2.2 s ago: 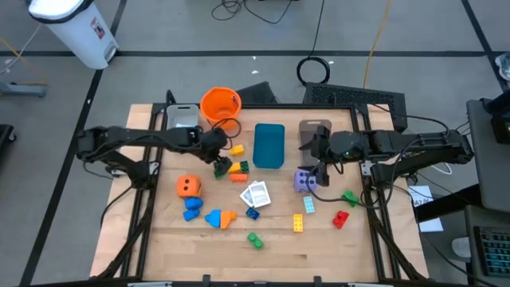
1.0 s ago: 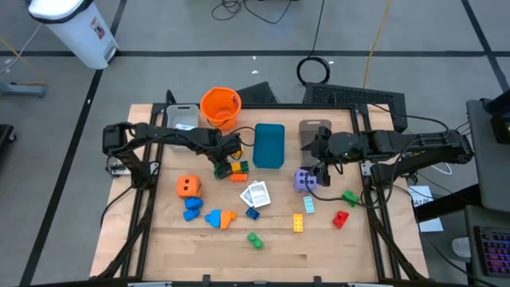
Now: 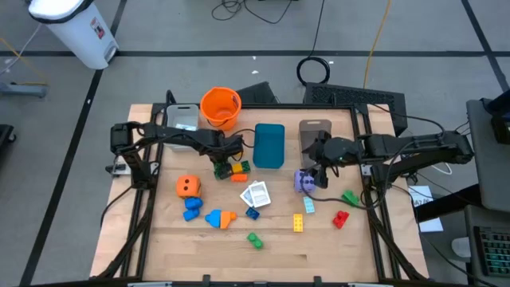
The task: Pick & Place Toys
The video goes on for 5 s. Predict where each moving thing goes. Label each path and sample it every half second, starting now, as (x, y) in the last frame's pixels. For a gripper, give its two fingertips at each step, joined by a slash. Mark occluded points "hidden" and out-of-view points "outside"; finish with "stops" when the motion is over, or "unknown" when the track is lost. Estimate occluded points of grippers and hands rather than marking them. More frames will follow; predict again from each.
green toy brick: (218, 167) hidden hidden hidden hidden (271, 130) (272, 131) (273, 130) (270, 138) (266, 149) (267, 150)
robot's left gripper: (218, 155)/(224, 167) (221, 160)/(223, 165) (221, 160)/(224, 165) (249, 126)/(252, 131) (265, 120)/(267, 126) (269, 124)/(271, 130) (270, 126)/(271, 133) (257, 104)/(259, 117) (216, 79)/(218, 93) (201, 86)/(203, 99) (209, 89)/(212, 101)
robot's right gripper: (300, 170)/(302, 154) (300, 170)/(302, 154) (299, 169)/(301, 153) (285, 159)/(288, 143) (275, 139)/(276, 127) (266, 146)/(263, 134) (265, 143)/(264, 137) (266, 140)/(266, 135) (264, 145)/(265, 139) (266, 159)/(268, 154) (269, 156)/(272, 150)

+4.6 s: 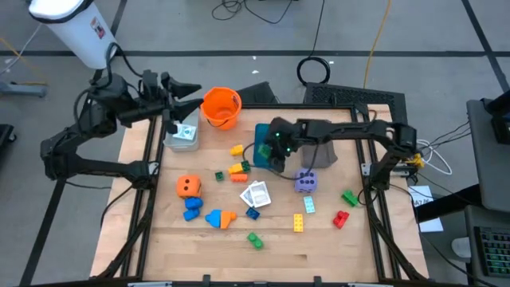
robot's left gripper: (202, 87)/(204, 99) (212, 89)/(215, 101) (225, 85)/(229, 98) (219, 86)/(223, 99) (198, 91)/(201, 104) (191, 103)/(193, 116) stops
robot's right gripper: (267, 160)/(269, 155) (269, 155)/(272, 150) (272, 157)/(274, 152) (272, 156)/(274, 149) (265, 157)/(268, 149) (247, 142)/(250, 134) (248, 143)/(251, 135) stops

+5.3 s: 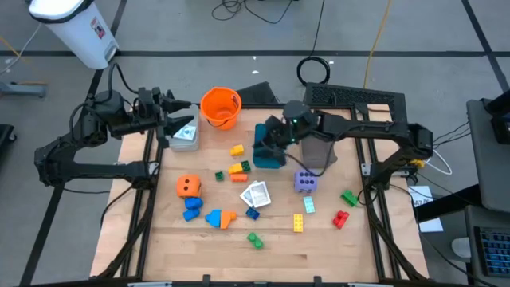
bright green toy block: (350, 198) (350, 198) (350, 198) (350, 198) (350, 198) (350, 198) (350, 198) (350, 198) (350, 198) (351, 198) (353, 209)
red toy block: (340, 219) (340, 219) (340, 219) (340, 219) (340, 219) (340, 219) (340, 219) (340, 219) (340, 219) (340, 219) (333, 233)
robot's right gripper: (256, 158)/(255, 151) (293, 175)/(291, 164) (293, 177)/(293, 167) (294, 178)/(293, 168) (336, 187)/(336, 178) (347, 188)/(352, 180) (349, 193)/(354, 185) (347, 197)/(351, 189) (346, 197)/(350, 190) (350, 195)/(352, 193) (350, 194)/(350, 194)

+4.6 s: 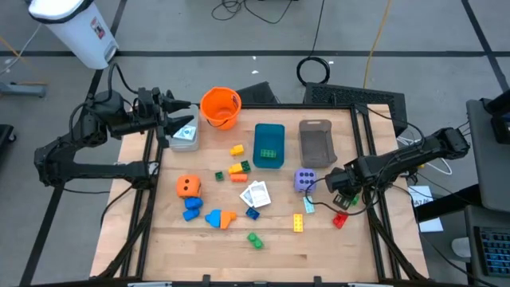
bright green toy block: (351, 199) (353, 212) (355, 217) (355, 217) (355, 217) (355, 217) hidden hidden hidden (307, 178) (277, 143)
red toy block: (340, 219) (331, 236) (328, 243) stops
robot's left gripper: (192, 104)/(194, 116) (192, 104)/(194, 116) (192, 104)/(194, 116) (192, 103)/(194, 115) (191, 99)/(193, 110) (206, 107)/(207, 117) (209, 112)/(205, 123) (208, 110)/(204, 120) (208, 109)/(203, 119) (207, 101)/(205, 109) (201, 94)/(196, 104)
robot's right gripper: (350, 195)/(352, 193) (350, 194)/(350, 193) (330, 194)/(330, 194) (343, 201)/(343, 201) (354, 215)/(354, 214) (358, 220)/(355, 213) (358, 223)/(354, 211) (356, 220)/(354, 210) (343, 213)/(341, 205) (303, 178)/(303, 168) (271, 145)/(272, 136)

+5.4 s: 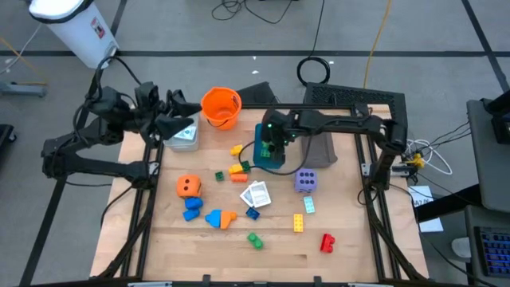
bright green toy block: (267, 147) (264, 157) stops
robot's left gripper: (202, 109)/(194, 120) (204, 115)/(196, 128) (205, 116)/(197, 128) (219, 122)/(212, 131) (244, 132)/(234, 141) (230, 120)/(220, 131) (230, 130)/(235, 142) (234, 138)/(239, 149) (235, 141)/(239, 152) stops
robot's right gripper: (268, 151)/(268, 143) (267, 161)/(267, 154) (264, 158)/(265, 147) (260, 139)/(264, 128) (270, 142)/(271, 129) (281, 160)/(282, 145) (292, 164)/(297, 150) (291, 168)/(296, 155) (303, 148)/(308, 135) stops

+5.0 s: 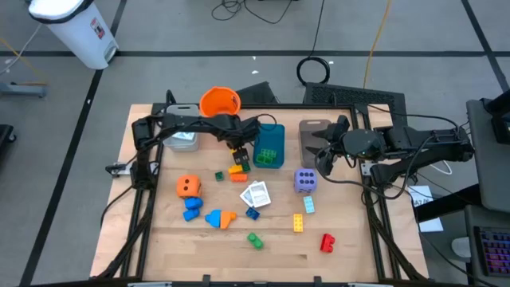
yellow curved toy block: (237, 150) (237, 150) (237, 151) hidden (251, 138) (259, 159) (265, 170) (300, 205) (354, 255) (353, 250) (347, 250)
robot's left gripper: (236, 143)/(240, 153) (235, 147)/(239, 154) (237, 153)/(240, 160) (238, 131)/(243, 137) (252, 132)/(252, 138) (261, 159)/(261, 165) (264, 166)/(264, 172) (268, 165)/(268, 168) (269, 164)/(269, 166) (272, 160)/(271, 163) (276, 150)/(275, 153)
robot's right gripper: (306, 147)/(312, 135) (306, 149)/(312, 136) (306, 149)/(312, 136) (299, 142)/(304, 128) (276, 155)/(275, 140) (276, 167)/(272, 151) (278, 175)/(275, 164) (275, 178)/(272, 168) (292, 183)/(290, 174) (304, 181)/(303, 172) (305, 181)/(303, 171)

